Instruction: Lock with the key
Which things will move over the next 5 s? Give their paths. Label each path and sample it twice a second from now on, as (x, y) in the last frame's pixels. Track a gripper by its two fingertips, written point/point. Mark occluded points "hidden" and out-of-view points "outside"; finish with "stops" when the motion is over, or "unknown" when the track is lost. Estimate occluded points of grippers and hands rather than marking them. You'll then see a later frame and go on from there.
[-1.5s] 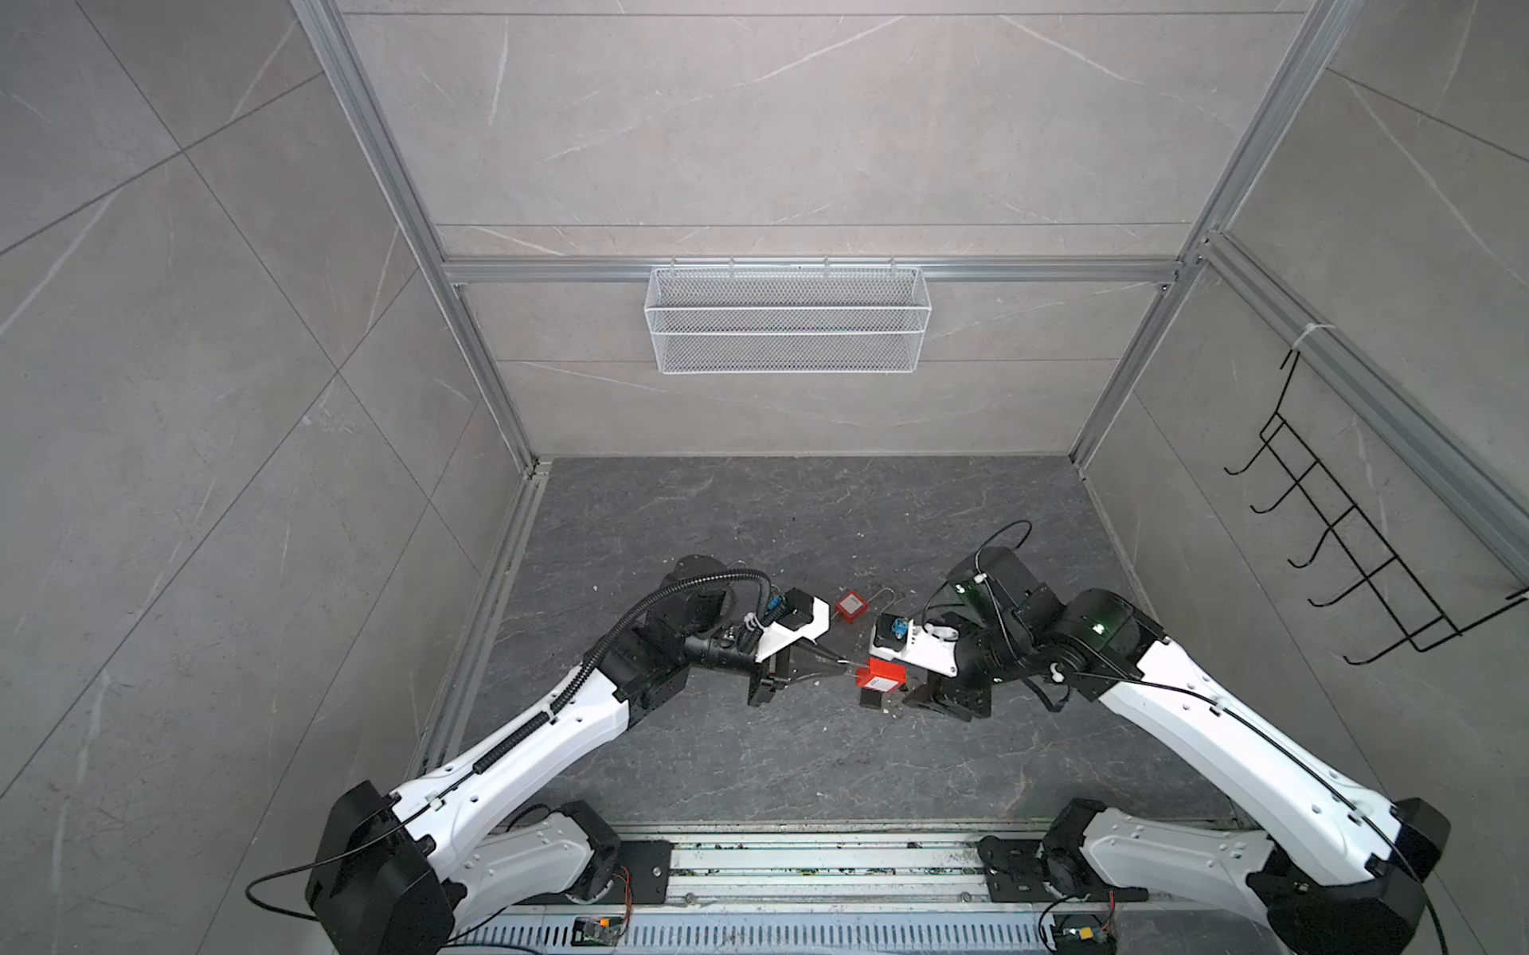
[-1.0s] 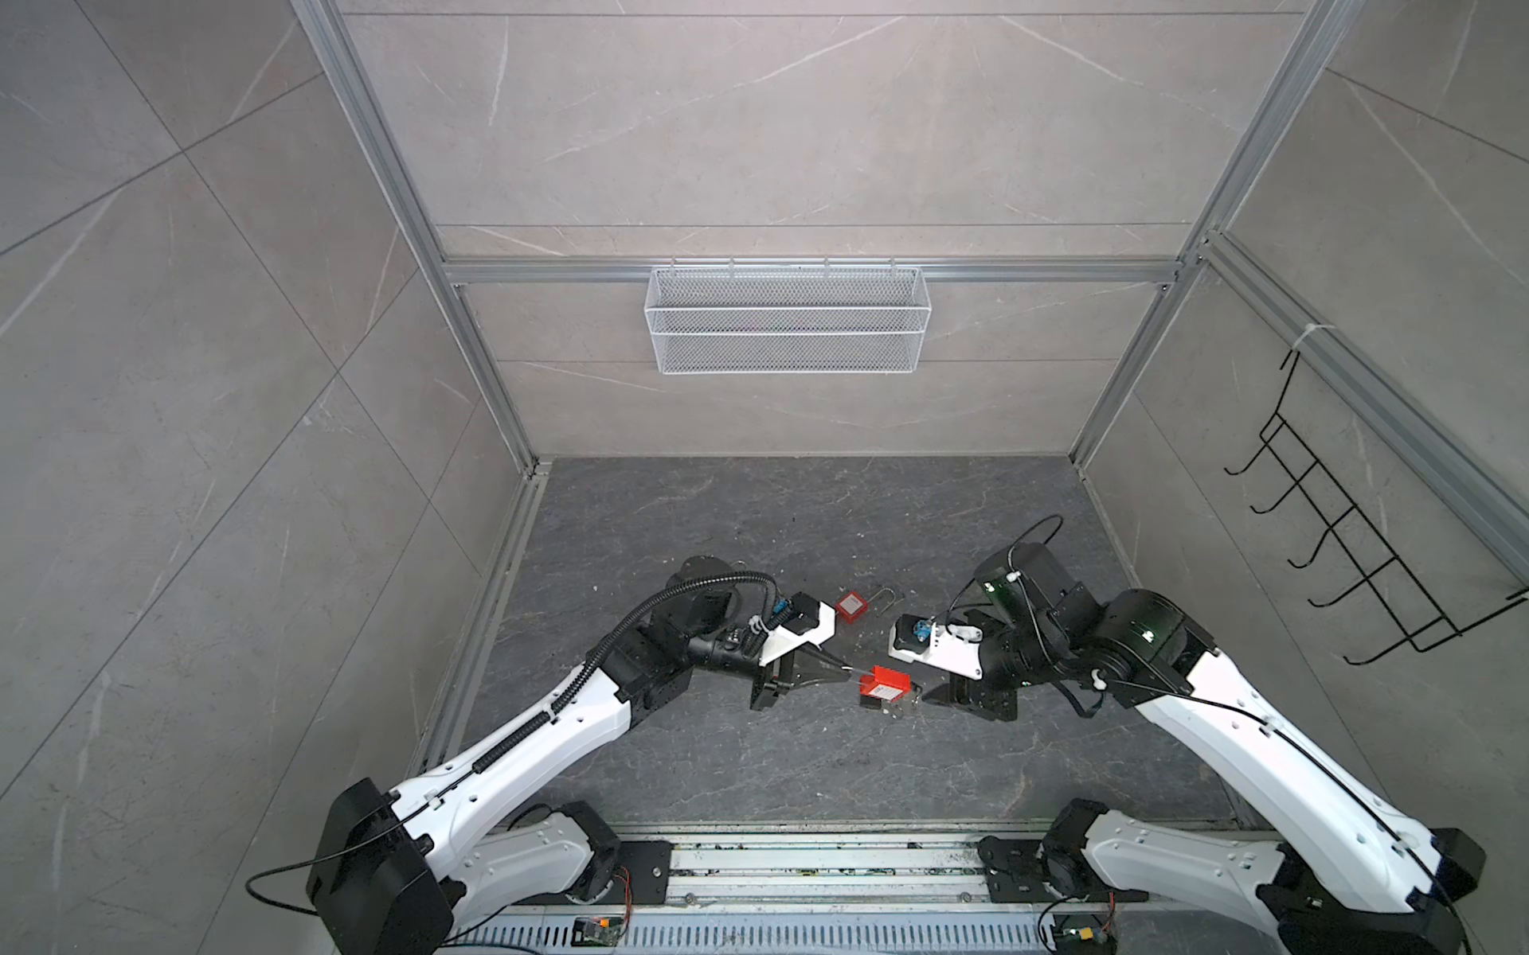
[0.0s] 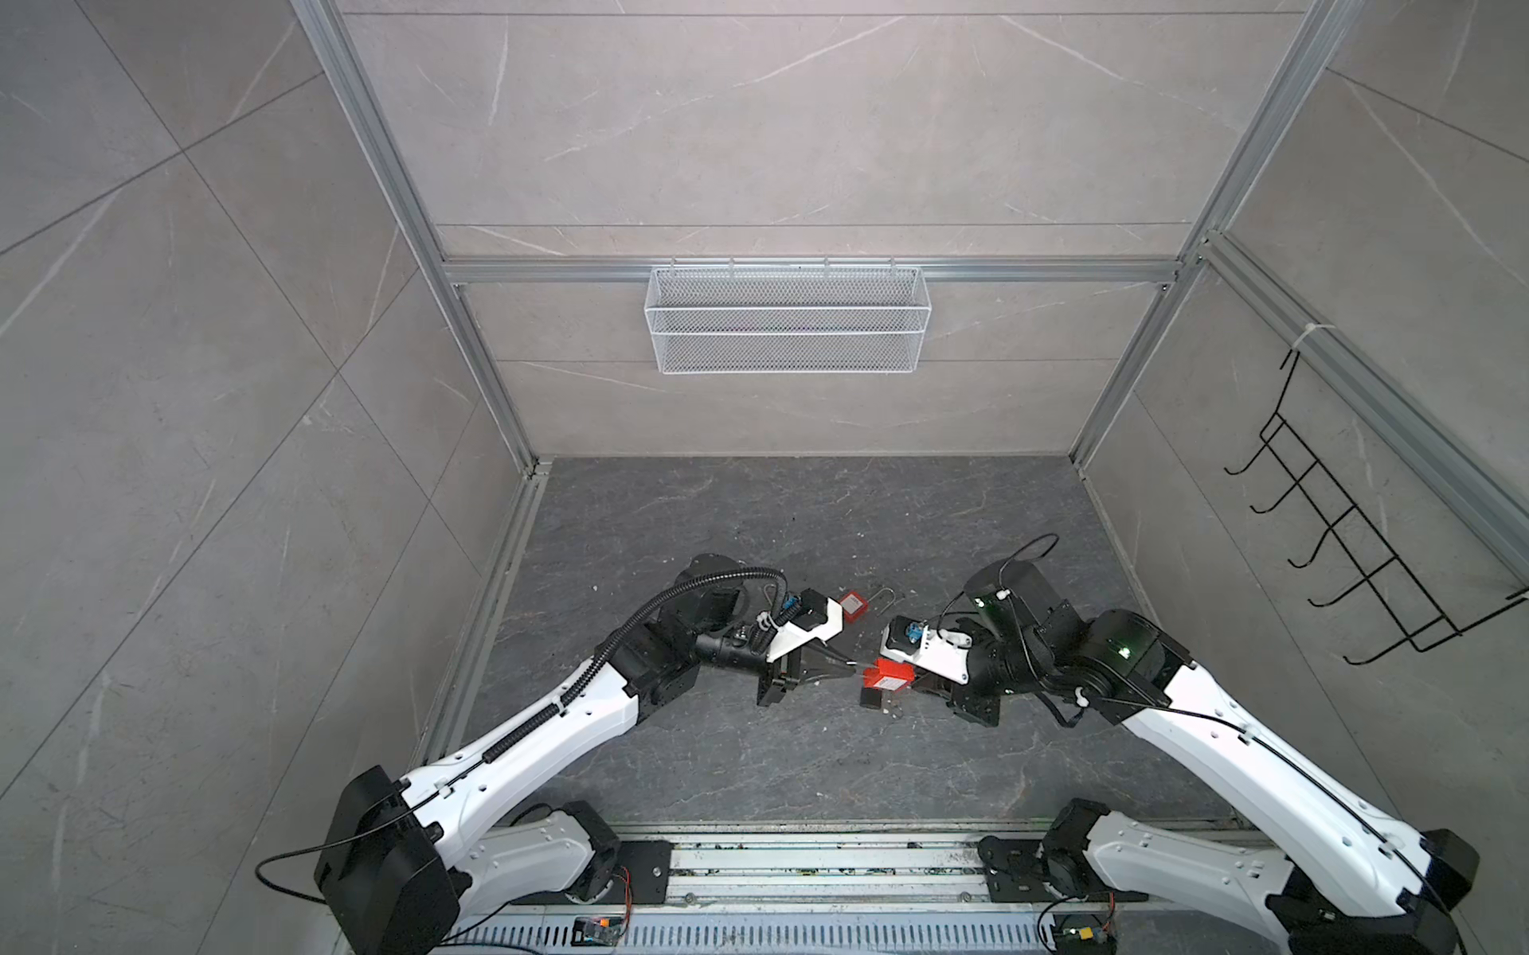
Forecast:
red padlock: (884, 673) (884, 676) (884, 678) (884, 681) (882, 688) (879, 692) (863, 678) (841, 687) (819, 695) stops
robot's left gripper: (852, 669)/(853, 671) (854, 667)/(854, 668) (852, 669)/(852, 671) (853, 674)/(853, 675) (852, 676)/(852, 678) (847, 678)/(847, 679) (830, 667)/(830, 669) (803, 661)/(803, 663) (804, 676)/(804, 678) (814, 688)/(814, 690) (816, 677)/(817, 681)
robot's right gripper: (916, 687)/(918, 673) (927, 693)/(931, 662) (917, 704)/(918, 683) (914, 697)/(914, 680) (915, 695)/(915, 694) (914, 701)/(914, 700) (937, 710)/(937, 708) (930, 676)/(930, 675) (923, 659)/(924, 658) (915, 673)/(916, 673) (909, 683)/(910, 683)

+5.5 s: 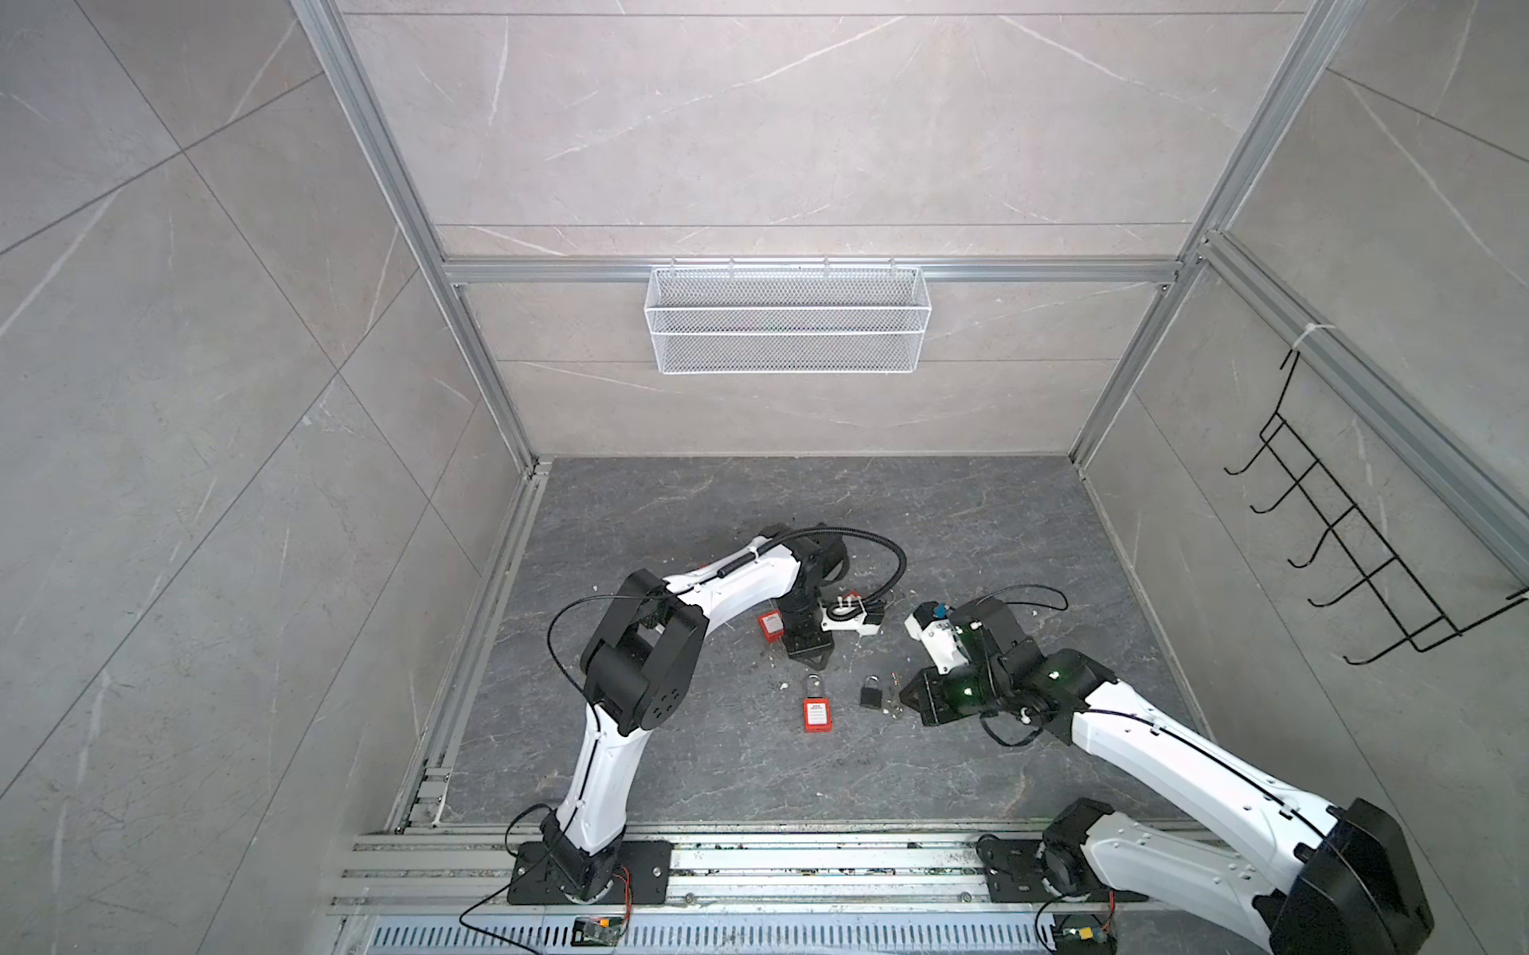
red padlock: (774, 628) (774, 628) (774, 628) (774, 628) (774, 628) (774, 628) (774, 628) (776, 629) (781, 631) (804, 637) (829, 653)
small key: (901, 700) (868, 710) (845, 717) stops
robot's left gripper: (817, 655)/(820, 668) (784, 612)/(793, 626) (747, 639)/(761, 651) (740, 637)/(757, 650) (698, 606)/(723, 613) (690, 601)/(716, 605) (687, 607)/(713, 611) (689, 614)/(715, 618) (691, 615)/(717, 619) (707, 610)/(730, 619) (767, 615)/(780, 641)
robot's right gripper: (902, 698)/(903, 698) (867, 713)/(868, 713) (844, 716)/(844, 716) (837, 710)/(855, 709) (823, 663)/(848, 657) (780, 633)/(812, 620) (758, 623)/(790, 609) (757, 628)/(787, 617) (763, 632)/(784, 624) (780, 643)/(797, 631) (847, 673)/(852, 648)

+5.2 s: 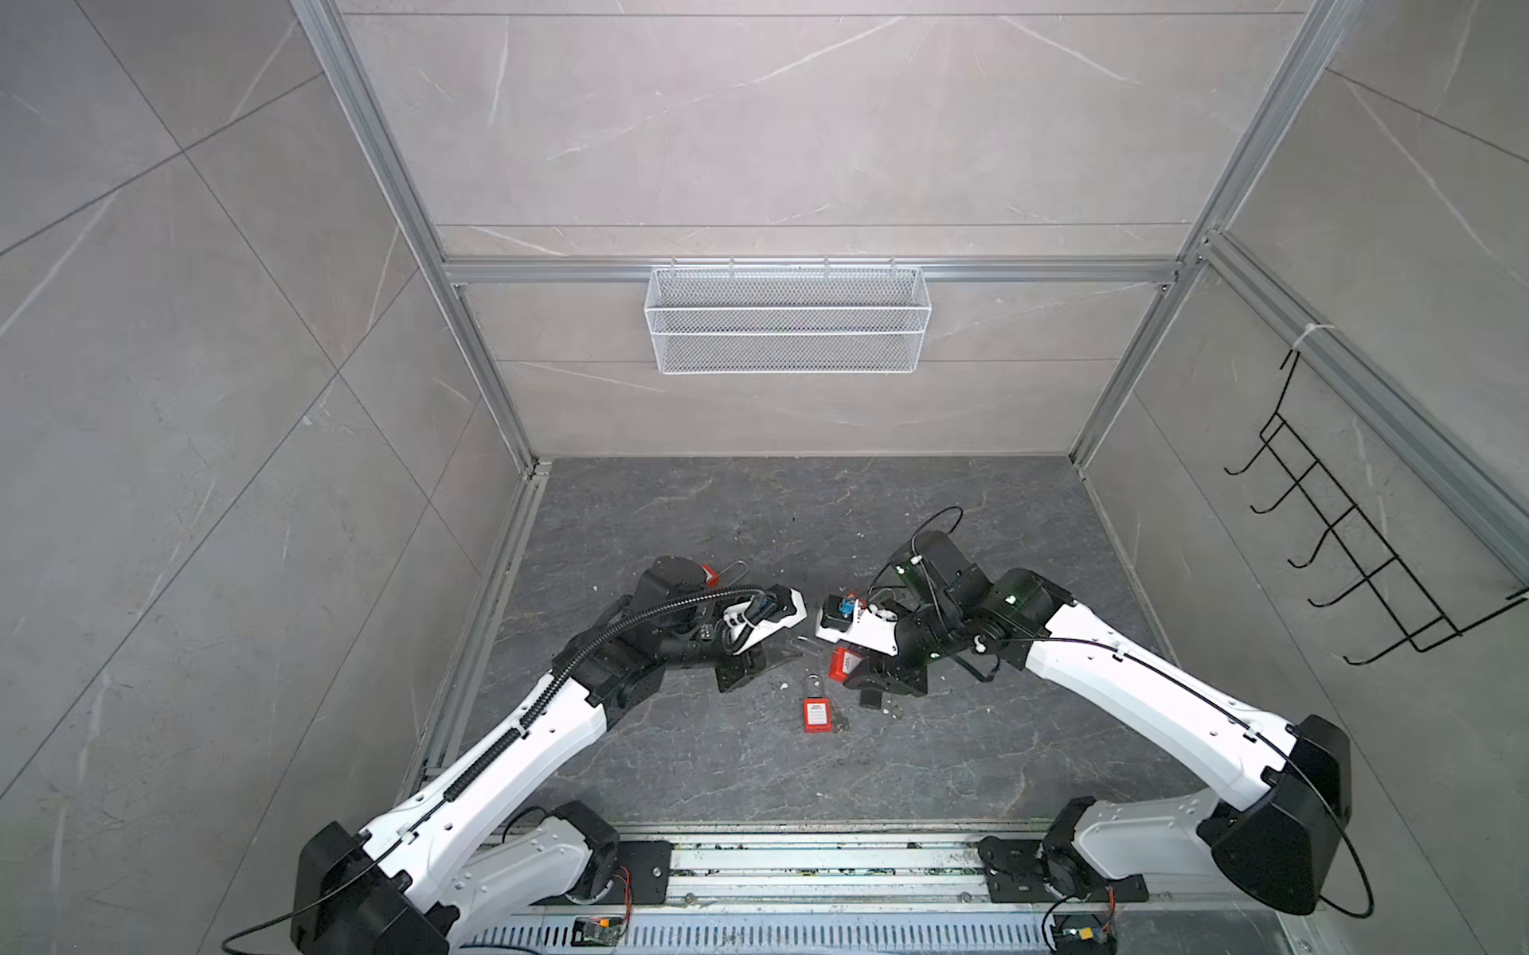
robot's left gripper: (789, 623)/(797, 653) (800, 642)/(803, 657) (809, 655)/(809, 658) (817, 659)/(817, 661) (820, 665)/(821, 667) stops

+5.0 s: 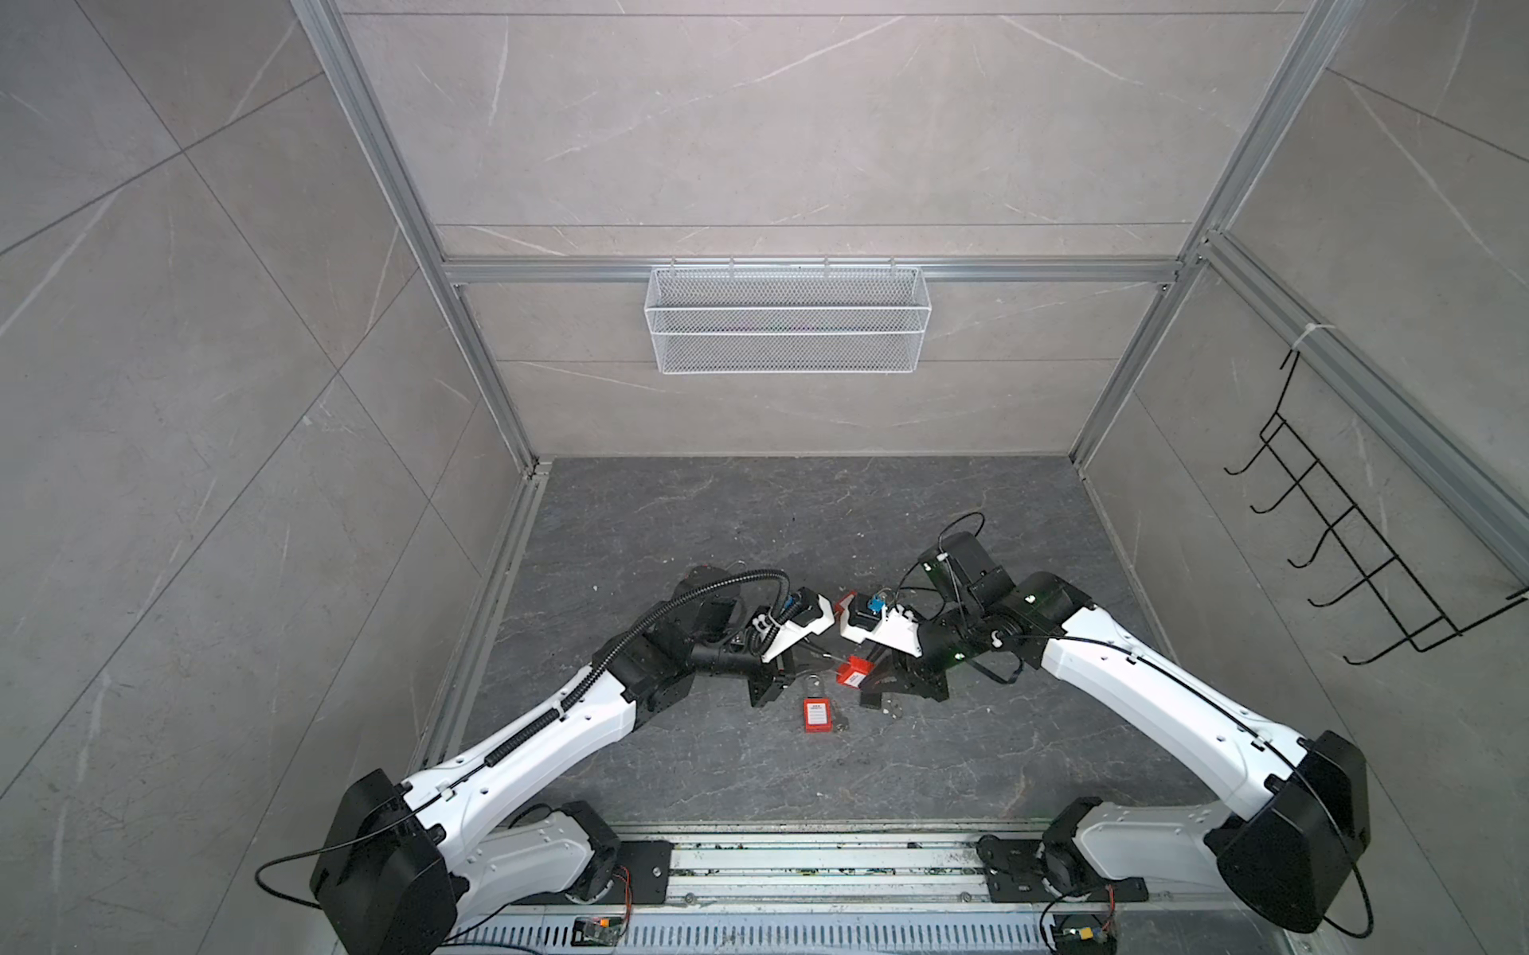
red padlock: (851, 671) (844, 644) (836, 640) (846, 649) (853, 652) (857, 652) (858, 656) (856, 661) (838, 669) (799, 684) (774, 703)
robot's left gripper: (832, 663)/(833, 665) (811, 634)/(812, 636) (807, 639)/(807, 641) (814, 644)/(815, 646) (826, 648)/(827, 650) (827, 648)/(827, 650) (828, 654)/(828, 656) (826, 654)/(826, 656) (811, 654)/(812, 656) (774, 677)/(775, 679) (747, 704)/(747, 705)
robot's right gripper: (860, 686)/(860, 673) (876, 658)/(879, 618) (899, 668)/(901, 633) (885, 674)/(885, 641) (876, 669)/(875, 643) (891, 671)/(891, 642) (888, 667)/(886, 650) (886, 668)/(886, 667) (899, 688)/(898, 687) (904, 675)/(904, 674) (895, 664)/(895, 663)

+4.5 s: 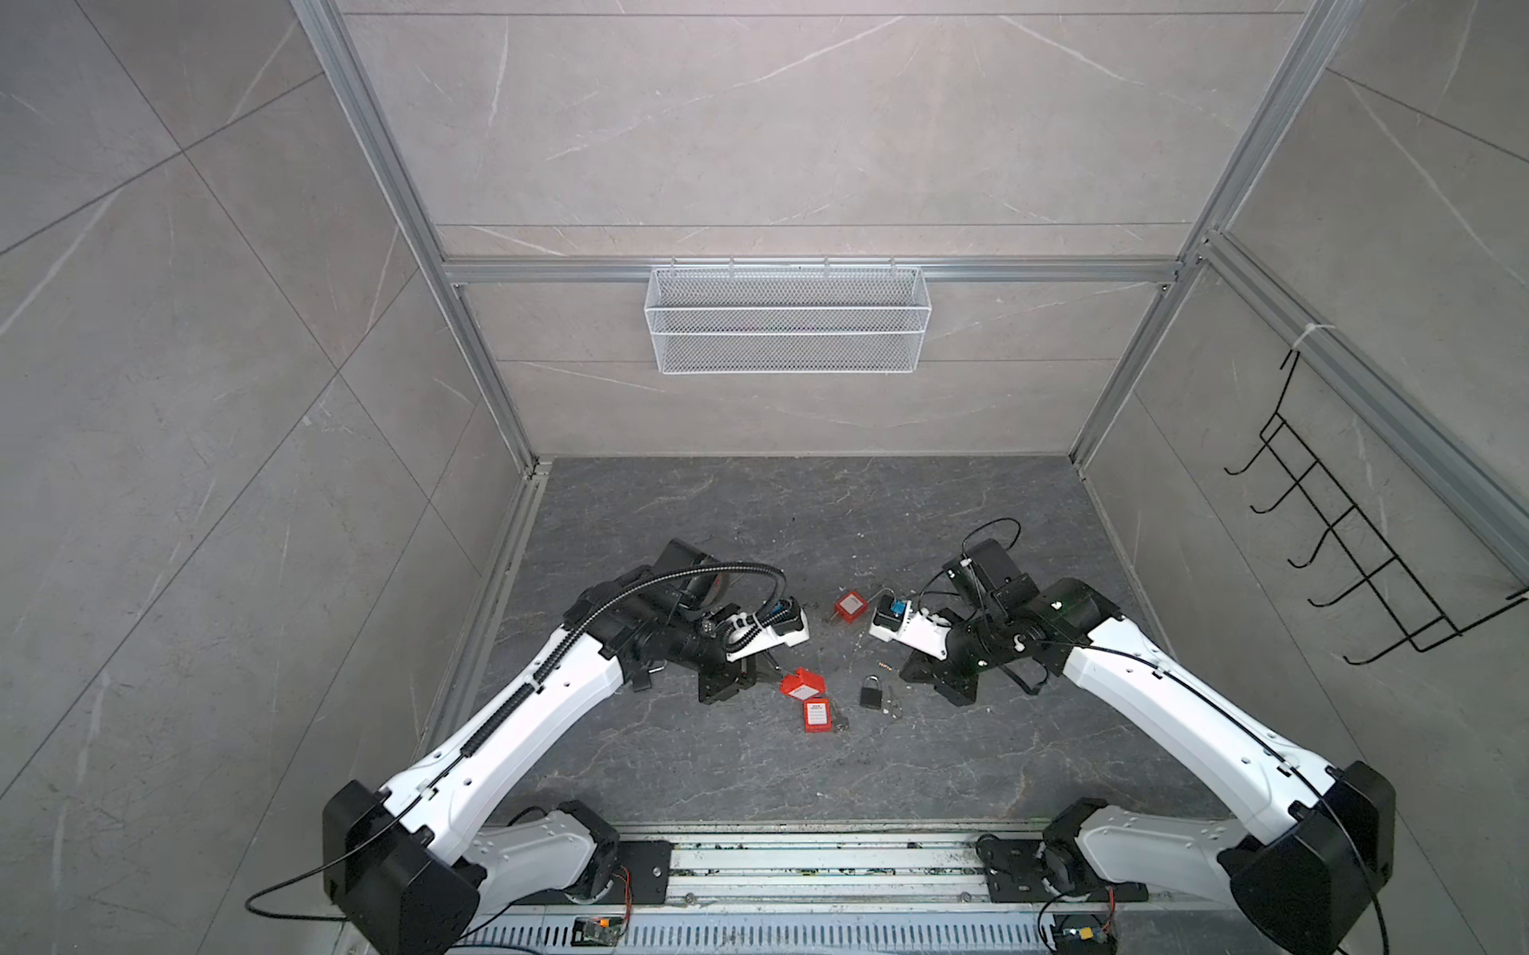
red padlock: (800, 683) (775, 702) (757, 718) stops
small key: (896, 673) (889, 668) (881, 666) (871, 675) (857, 698) (829, 724) (793, 725) (783, 734) stops
robot's left gripper: (777, 675)/(778, 677) (747, 703)/(747, 705) (752, 704)/(752, 705) (754, 703)/(754, 706) (762, 680)/(763, 693) (741, 641)/(748, 654) (717, 642)/(737, 656) (713, 660)/(733, 669) (712, 663)/(733, 671) (715, 654)/(736, 662) (722, 649)/(742, 658)
robot's right gripper: (904, 677)/(905, 676) (896, 665)/(896, 664) (883, 667)/(884, 667) (876, 669)/(876, 669) (859, 699)/(859, 699) (829, 730)/(829, 730) (797, 724)/(798, 724) (781, 734)/(786, 734) (779, 709)/(800, 708) (828, 600)/(873, 611) (828, 589)/(870, 609)

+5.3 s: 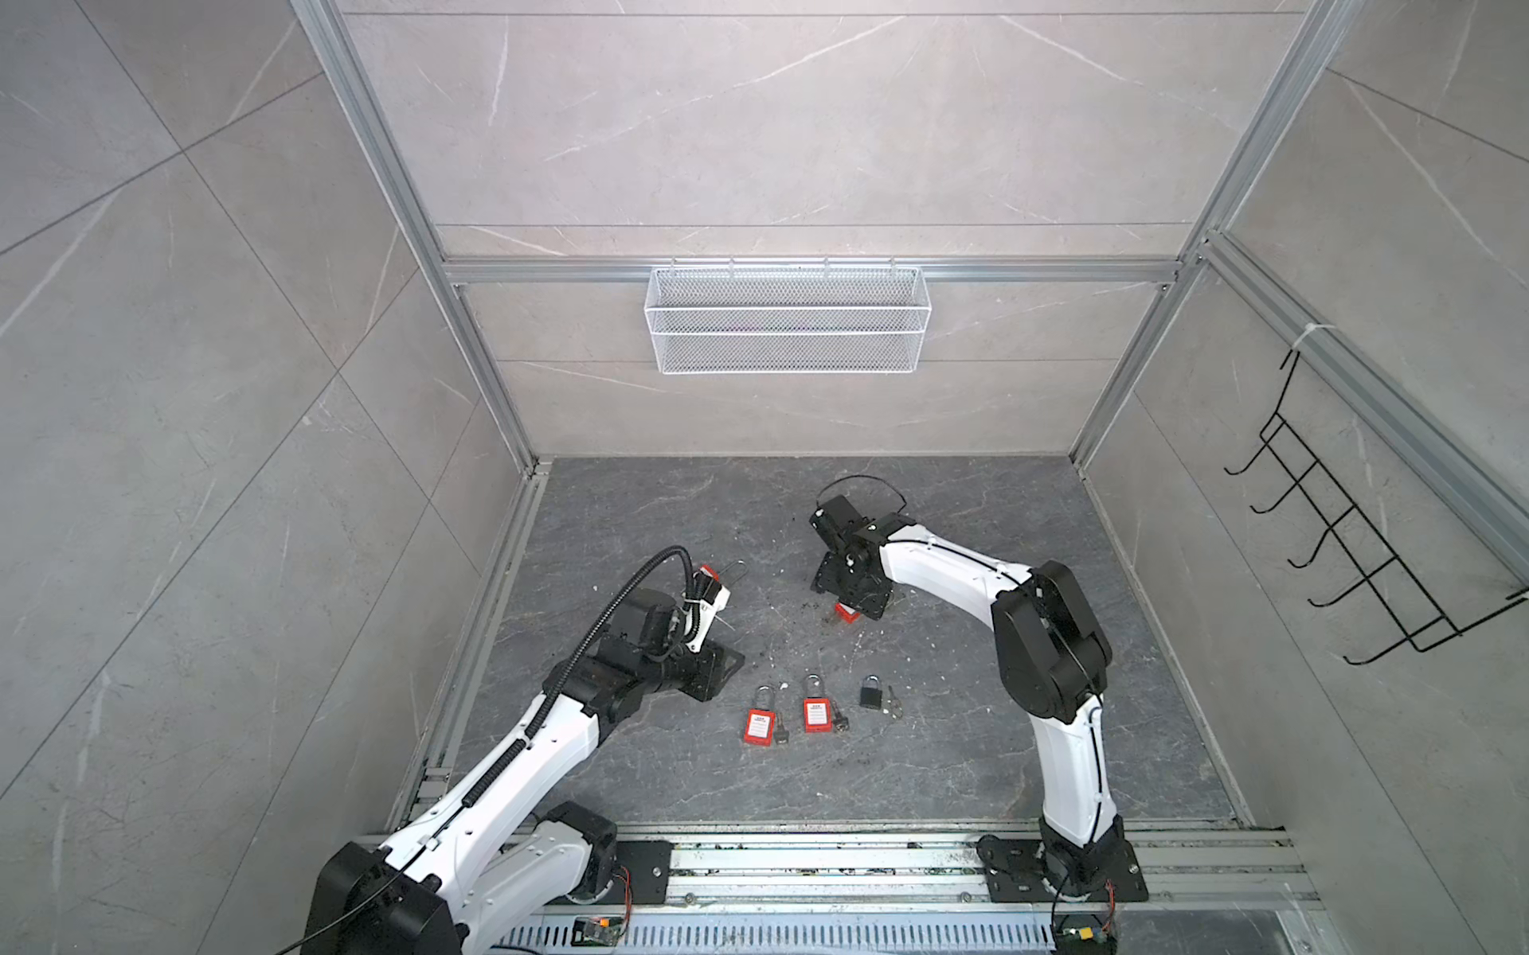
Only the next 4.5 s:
red padlock: (853, 604) (851, 606) (852, 612) (859, 621) hidden hidden (866, 645) (857, 675) (854, 692) (860, 692)
robot's left gripper: (723, 652)/(742, 661) (724, 653)/(742, 661) (722, 654)/(741, 662) (726, 658)/(743, 665) (726, 663)/(743, 670) (734, 640)/(750, 655) (778, 627)/(787, 655) (804, 651)/(807, 678) (812, 672)/(812, 675) (818, 676)/(818, 678)
robot's right gripper: (827, 589)/(865, 606) (836, 598)/(864, 610) (839, 608)/(862, 612) (846, 630)/(875, 628) (849, 632)/(871, 630) (861, 634)/(876, 620) (873, 678)/(877, 652) (868, 705)/(868, 676) (868, 711)/(868, 682) (872, 704)/(873, 663)

